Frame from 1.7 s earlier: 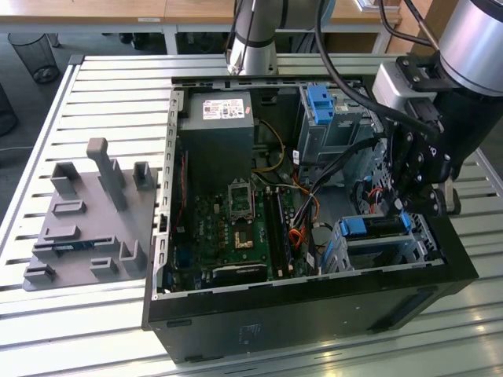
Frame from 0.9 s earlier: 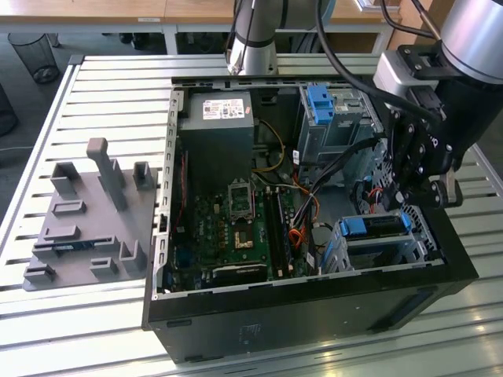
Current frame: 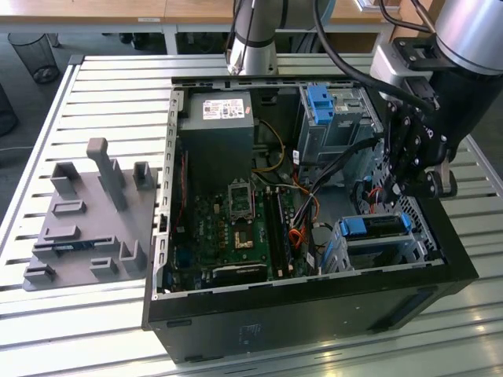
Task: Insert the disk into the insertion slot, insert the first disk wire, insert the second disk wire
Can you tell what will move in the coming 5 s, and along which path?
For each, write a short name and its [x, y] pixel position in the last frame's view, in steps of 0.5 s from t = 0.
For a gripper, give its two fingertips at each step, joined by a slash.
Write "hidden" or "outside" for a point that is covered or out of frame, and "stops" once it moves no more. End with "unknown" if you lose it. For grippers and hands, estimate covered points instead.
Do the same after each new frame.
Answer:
gripper: [394, 190]/[394, 190] [393, 188]/[393, 189] [392, 187]/[392, 188] [392, 186]/[392, 186] [394, 184]/[394, 184] [394, 184]/[395, 184] [392, 180]/[396, 187] stops

